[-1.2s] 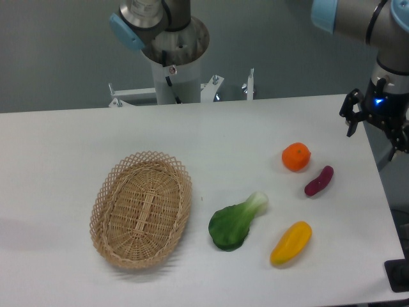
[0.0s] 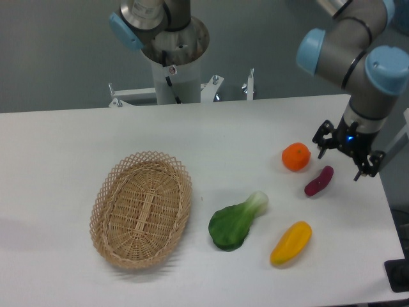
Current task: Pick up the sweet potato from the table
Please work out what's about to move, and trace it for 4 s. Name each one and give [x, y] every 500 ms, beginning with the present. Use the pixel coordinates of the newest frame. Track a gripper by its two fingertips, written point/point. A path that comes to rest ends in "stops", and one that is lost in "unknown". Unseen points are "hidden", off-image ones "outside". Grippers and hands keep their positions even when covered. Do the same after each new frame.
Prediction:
purple sweet potato: [319, 181] [319, 181] [319, 181] [319, 182] [320, 184] [323, 189] [316, 199] [294, 207] [279, 208]
gripper: [354, 176]/[321, 156] [349, 182]/[319, 164] [337, 187]/[308, 170] [330, 191]/[302, 174] [321, 189]/[313, 183] [329, 193]/[322, 189] [329, 209]/[319, 204] [301, 216]/[290, 212] [284, 217]/[273, 213]

